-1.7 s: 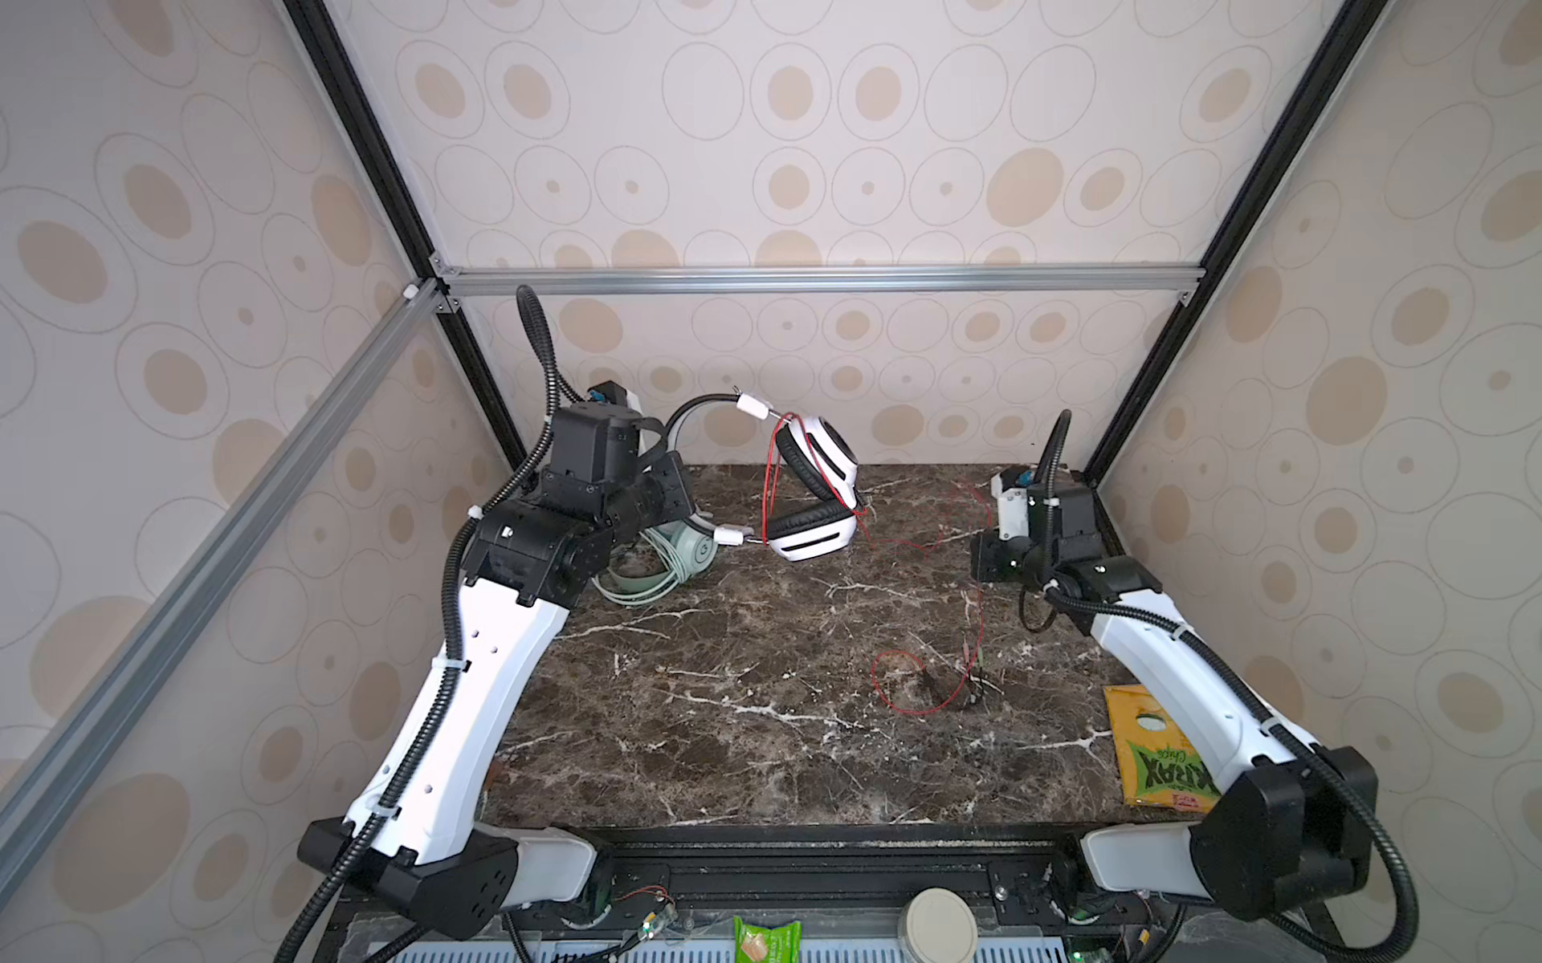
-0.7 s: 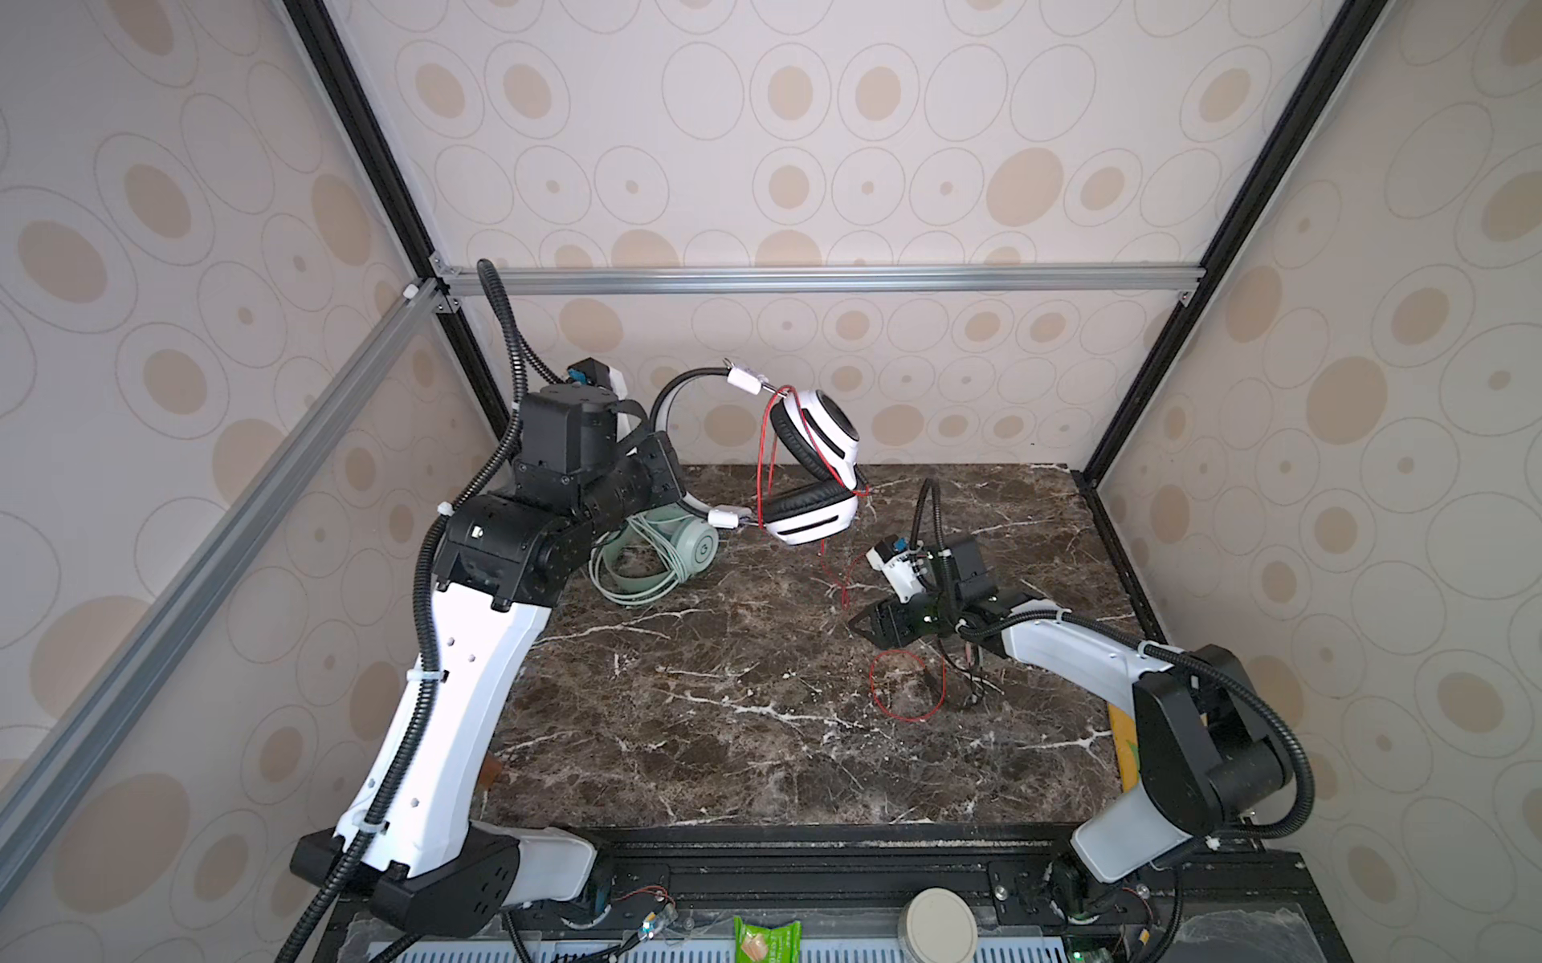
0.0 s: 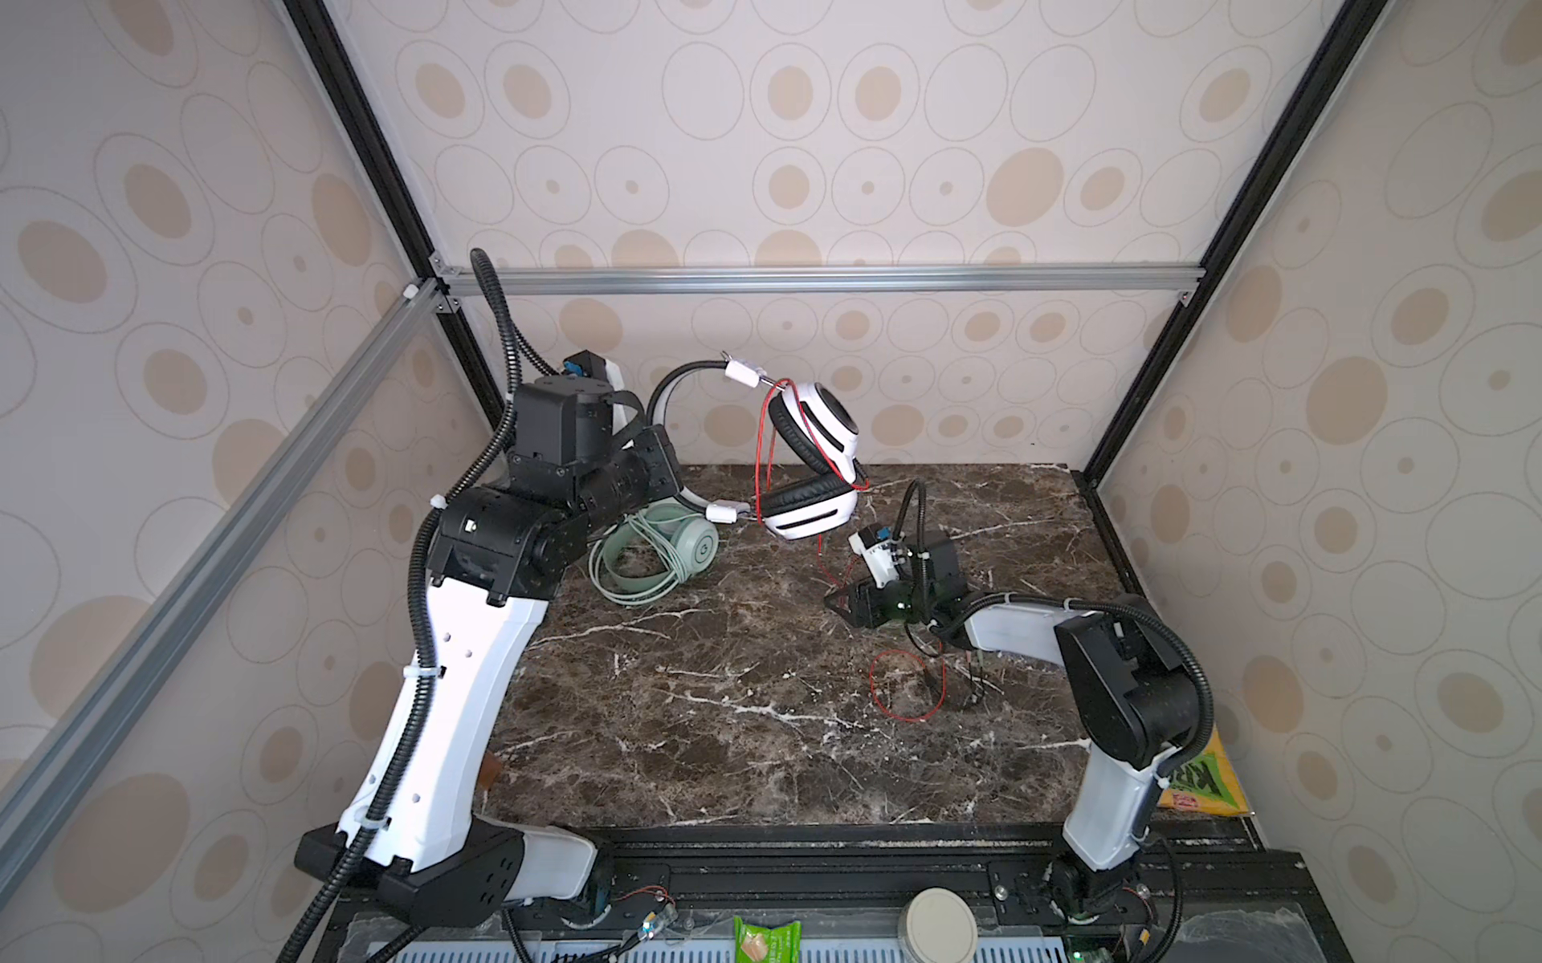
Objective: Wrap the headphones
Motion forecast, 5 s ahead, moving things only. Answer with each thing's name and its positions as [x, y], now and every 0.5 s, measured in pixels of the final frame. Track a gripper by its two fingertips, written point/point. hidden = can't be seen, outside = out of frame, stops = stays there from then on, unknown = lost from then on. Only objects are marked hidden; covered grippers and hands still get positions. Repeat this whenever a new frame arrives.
white and black headphones with red cable: [781, 457] [779, 451] [758, 445] [740, 469] [735, 512] [759, 572] [806, 640] [818, 658] [829, 655] [822, 613] [769, 529]
robot's left gripper: [669, 451]/[670, 450] [667, 444]/[668, 444] [653, 446]/[655, 446] [641, 493]/[642, 492] [637, 522]/[638, 522] [672, 575]/[674, 574] [720, 618]/[721, 617] [729, 632]/[730, 632] [741, 626]/[742, 626] [728, 563]/[730, 563] [666, 536]/[667, 535]
robot's right gripper: [825, 600]/[843, 592] [825, 594]/[827, 593] [808, 677]/[809, 677] [797, 771]/[797, 770] [816, 757]/[817, 757] [861, 658]/[861, 658] [894, 576]/[894, 576] [890, 541]/[890, 541] [866, 567]/[866, 567] [833, 617]/[848, 611] [850, 650]/[867, 643]

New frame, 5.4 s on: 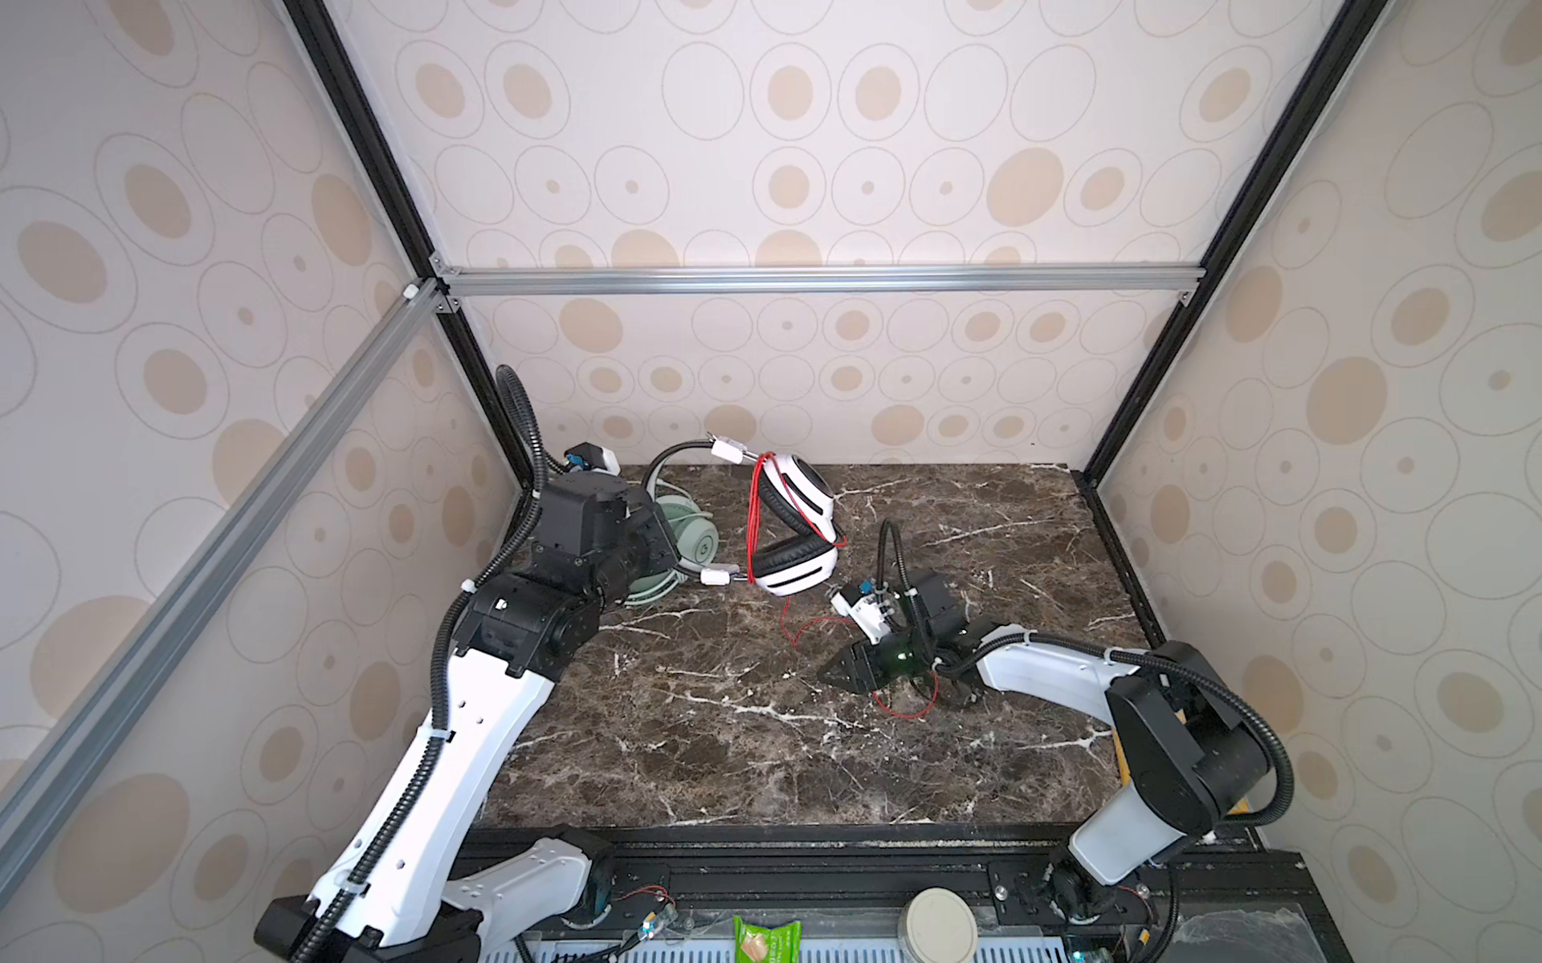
white and black headphones with red cable: [769, 520] [776, 481] [781, 450] [784, 448] [787, 446] [787, 444] [782, 435] [770, 429] [760, 465] [750, 553] [785, 632]
robot's left gripper: [662, 521]/[663, 520] [668, 482]/[669, 481] [669, 452]/[670, 451] [674, 441]/[675, 441] [673, 442]/[675, 442] [675, 440]/[676, 439] [670, 436]/[672, 435] [667, 441]/[668, 440] [665, 479]/[667, 478] [653, 564]/[654, 563] [701, 615]/[703, 615]
robot's right gripper: [820, 675]/[837, 665] [788, 649]/[808, 632] [793, 627]/[815, 606] [792, 614]/[815, 588] [795, 617]/[822, 584] [787, 604]/[808, 581] [812, 632]/[813, 632] [803, 722]/[803, 722] [798, 791]/[798, 791] [847, 699]/[847, 698] [891, 605]/[891, 605]

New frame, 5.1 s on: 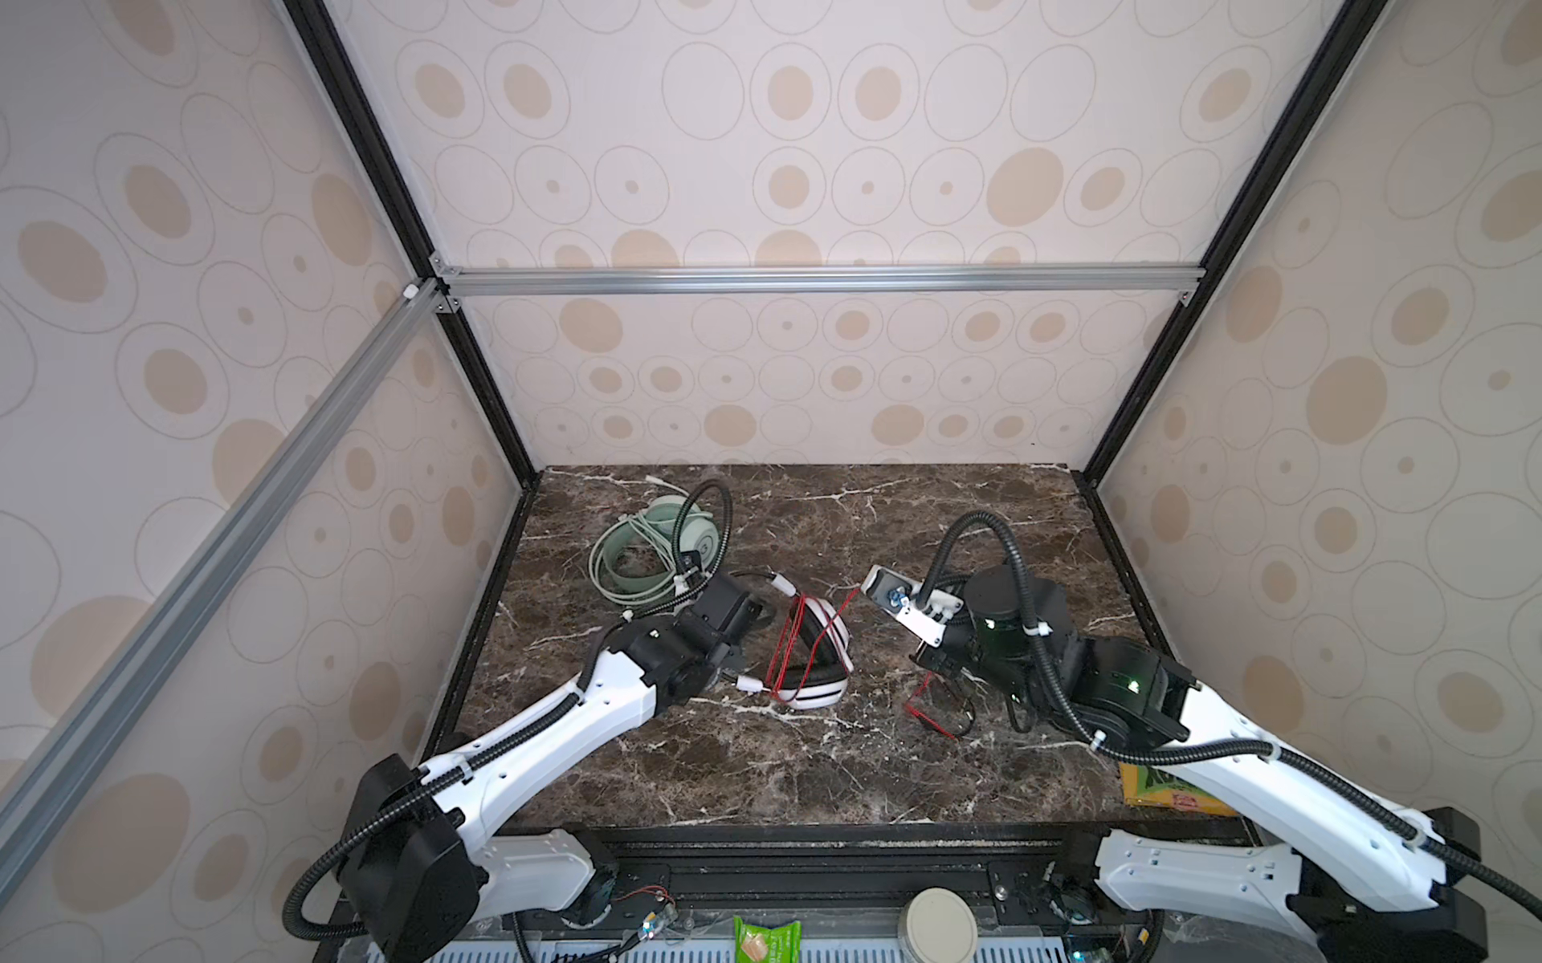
white and black headphones with red cable: [793, 648] [826, 685] [843, 679] [849, 653] [805, 537] [781, 508] [781, 508] [784, 491] [788, 473] [756, 468] [698, 465]
robot's left gripper: [707, 630]/[708, 630] [749, 654]/[750, 654] [758, 645]/[759, 645] [754, 625]/[756, 625] [699, 534]/[700, 533] [679, 513]/[680, 512] [681, 513]/[682, 513] [681, 505]/[682, 505] [687, 476]/[689, 475] [692, 457]/[693, 457] [601, 488]/[602, 487]
robot's right gripper: [900, 588]/[901, 588] [910, 545]/[910, 544] [888, 560]/[888, 560] [854, 578]/[856, 577] [868, 612]/[885, 601] [896, 657]/[916, 648] [903, 676]/[921, 671] [906, 690]/[922, 689] [915, 694]/[919, 694] [925, 670]/[925, 670] [894, 691]/[894, 691]

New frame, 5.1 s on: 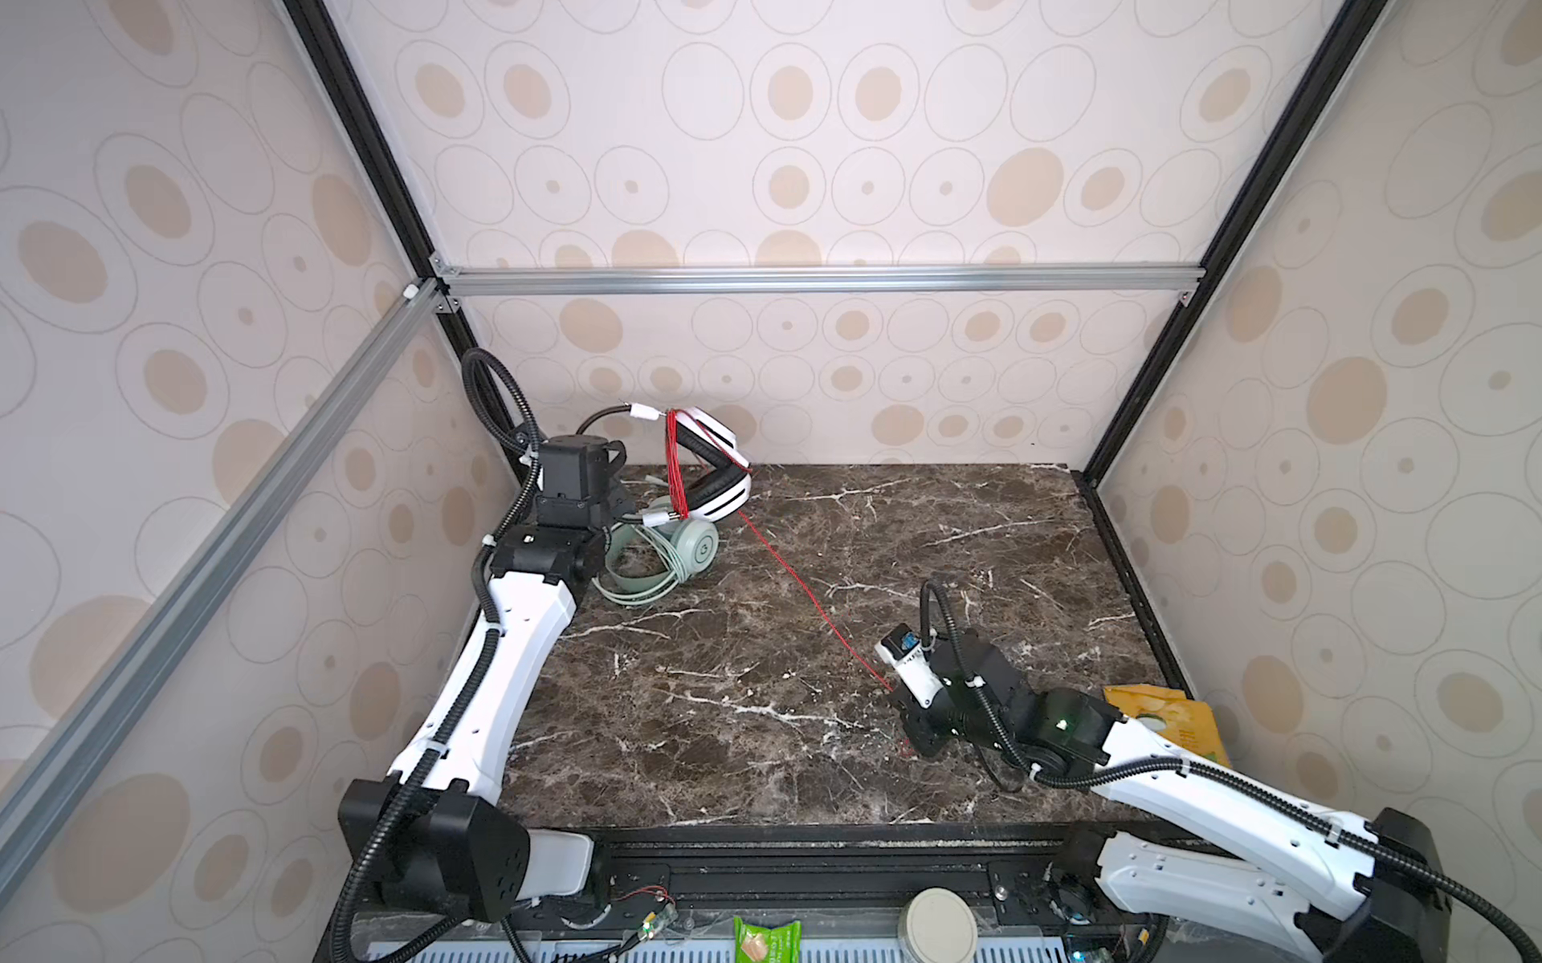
white and black headphones with red cable: [687, 465] [667, 472] [666, 461] [661, 451] [652, 442] [654, 446] [688, 475] [730, 507] [744, 524] [774, 560] [783, 615]
robot's left gripper: [587, 485]/[588, 484] [577, 496]/[577, 496] [587, 493]/[588, 492] [598, 489]/[599, 488] [599, 481]/[600, 480] [569, 488]/[569, 487] [597, 500]/[598, 499] [637, 512]/[638, 512] [641, 519]/[642, 518] [674, 565]/[675, 565] [691, 603]/[692, 603]
robot's right gripper: [891, 696]/[891, 696] [854, 734]/[854, 734] [833, 743]/[833, 743] [820, 754]/[820, 753] [773, 733]/[774, 733] [802, 742]/[802, 742] [826, 735]/[826, 735] [869, 661]/[870, 660] [861, 655]/[861, 654] [850, 564]/[850, 563] [877, 498]/[877, 497]

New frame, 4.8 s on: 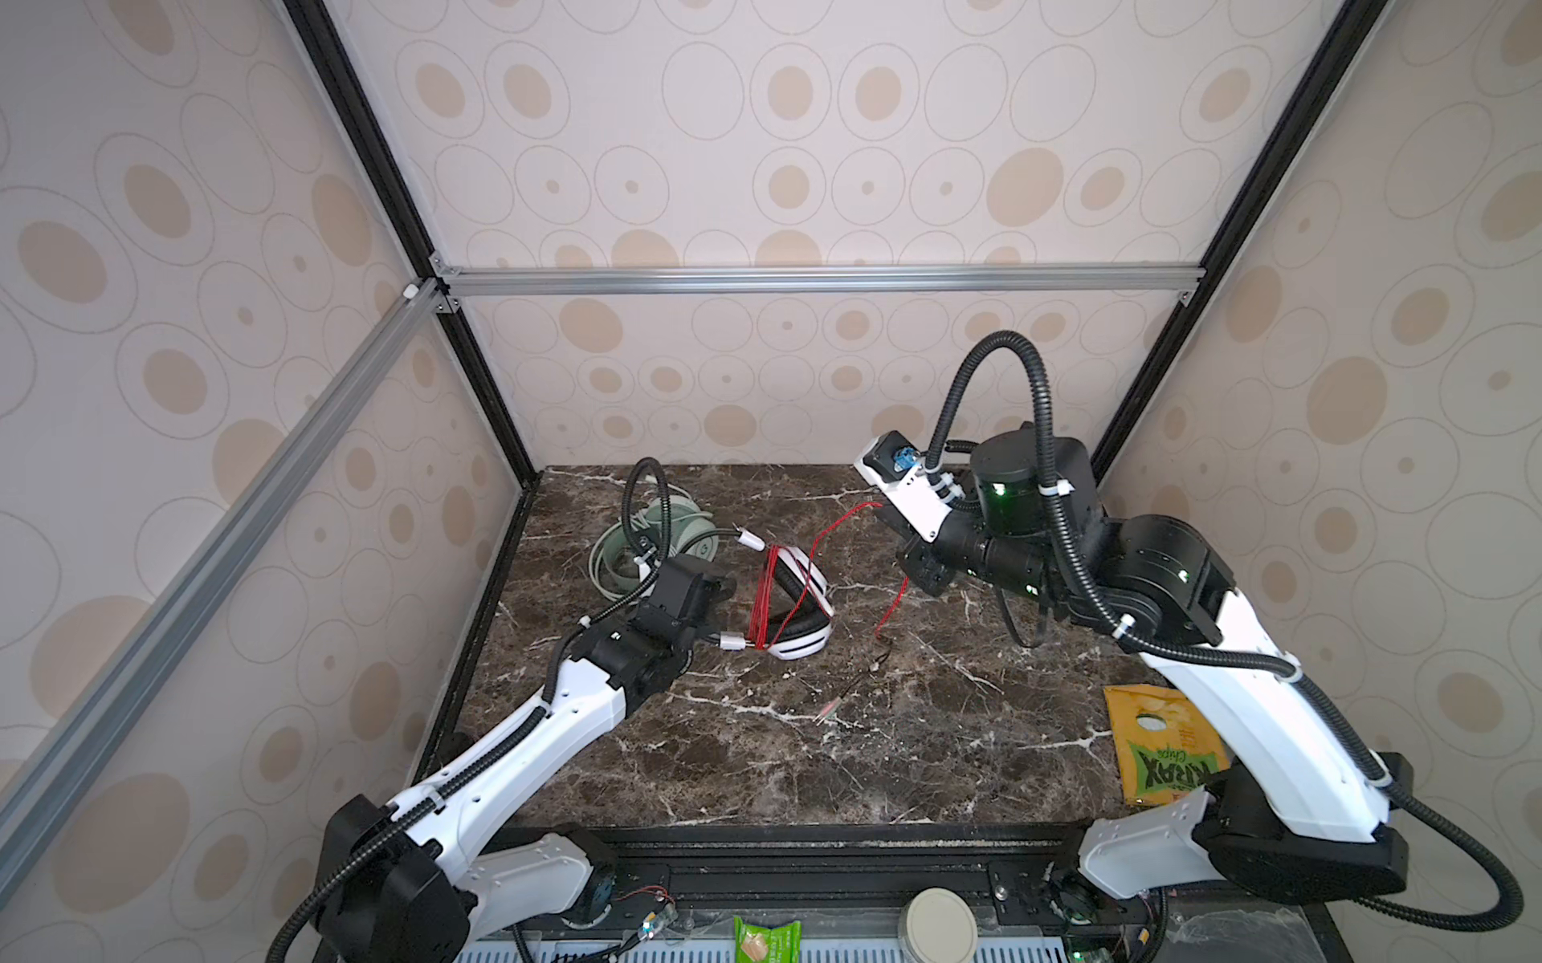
white and black headphones with red cable: [778, 597] [791, 634] [796, 649] [786, 636] [778, 577] [786, 509] [821, 501] [851, 468] [823, 465] [807, 465] [805, 465]
robot's left gripper: [683, 595]/[684, 594] [707, 608]/[708, 608] [710, 619]/[711, 619] [699, 602]/[700, 602] [687, 537]/[688, 537] [673, 488]/[675, 488] [730, 457]/[731, 456] [766, 445]/[767, 445] [712, 444]/[713, 444] stops
robot's right gripper: [878, 507]/[879, 507] [887, 481]/[888, 480] [876, 486]/[876, 485] [873, 518]/[891, 512] [907, 565]/[929, 556] [880, 632]/[897, 627] [871, 637]/[888, 629] [903, 639]/[926, 628] [855, 671]/[873, 665] [818, 641]/[834, 636] [796, 627]/[811, 627]

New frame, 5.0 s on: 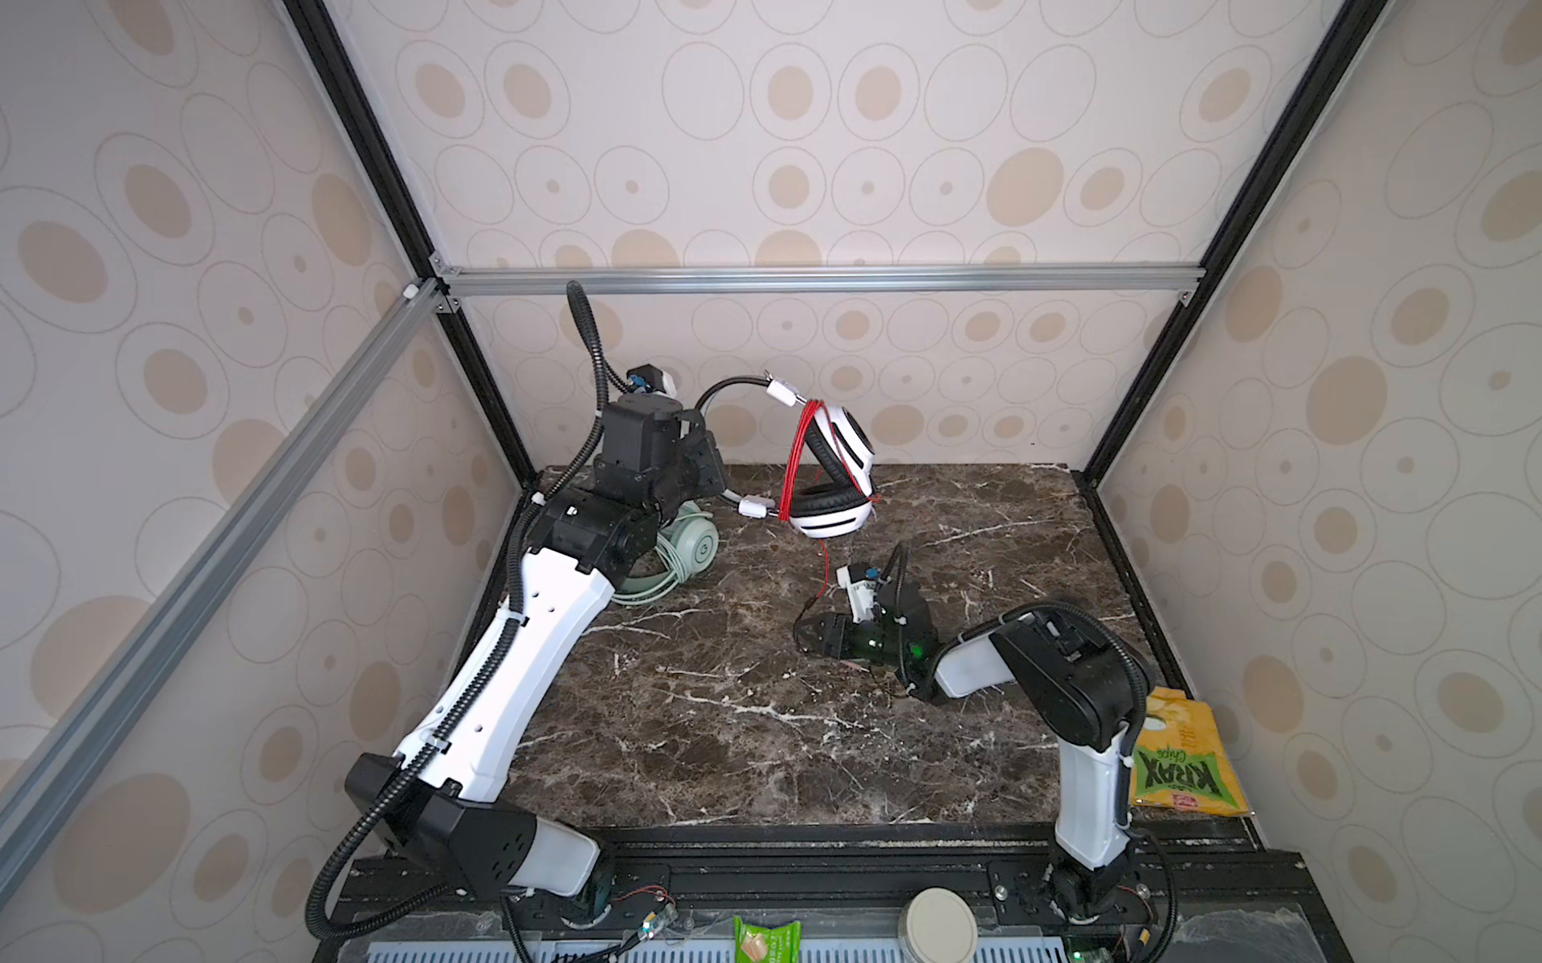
white and black headphones with red cable: [805, 465] [802, 462] [795, 460] [757, 443] [770, 468] [773, 525] [793, 625] [807, 664] [820, 673] [837, 658] [850, 628]
robot's left gripper: [705, 447]/[707, 447] [703, 447]/[705, 447] [695, 446]/[697, 446] [665, 446]/[667, 446] [678, 482]/[680, 481] [682, 525]/[683, 524] [710, 598]/[711, 598] [738, 637]/[739, 637] [743, 634]/[744, 634] [755, 602]/[757, 602] [762, 576]/[763, 576]
robot's right gripper: [796, 627]/[811, 627] [786, 614]/[794, 615] [790, 633]/[791, 633] [797, 699]/[798, 699] [758, 729]/[758, 728] [839, 693]/[839, 692] [888, 666]/[889, 665] [880, 608]/[880, 608] [876, 604]/[887, 594] [878, 627]/[892, 615] [860, 636]/[873, 622]

